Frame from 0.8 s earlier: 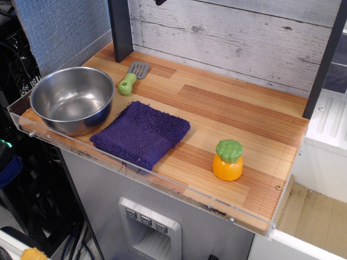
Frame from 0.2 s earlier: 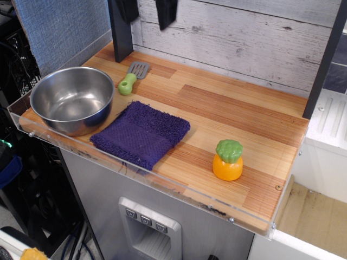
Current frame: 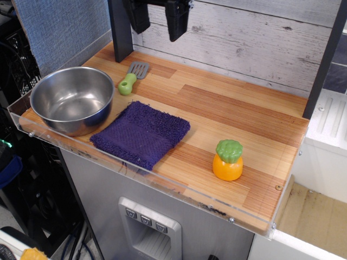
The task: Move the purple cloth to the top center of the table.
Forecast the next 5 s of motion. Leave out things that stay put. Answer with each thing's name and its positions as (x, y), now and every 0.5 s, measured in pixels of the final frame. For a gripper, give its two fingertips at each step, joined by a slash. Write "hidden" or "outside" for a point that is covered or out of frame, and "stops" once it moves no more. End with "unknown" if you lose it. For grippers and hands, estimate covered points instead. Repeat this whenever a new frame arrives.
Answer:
purple cloth: (140, 134) (140, 134) (140, 134) (140, 134) (140, 135) (148, 129) (172, 108) (193, 90) (196, 88) stops
black robot gripper: (138, 33)/(172, 41) (142, 75)/(176, 92) (135, 110)/(167, 128) (129, 134)/(159, 153) (128, 140)/(156, 159) (139, 134)/(166, 152) (163, 111)/(190, 127) (184, 92)/(211, 105) (191, 62)/(221, 73) (186, 32)/(220, 42) (179, 16)/(214, 27)

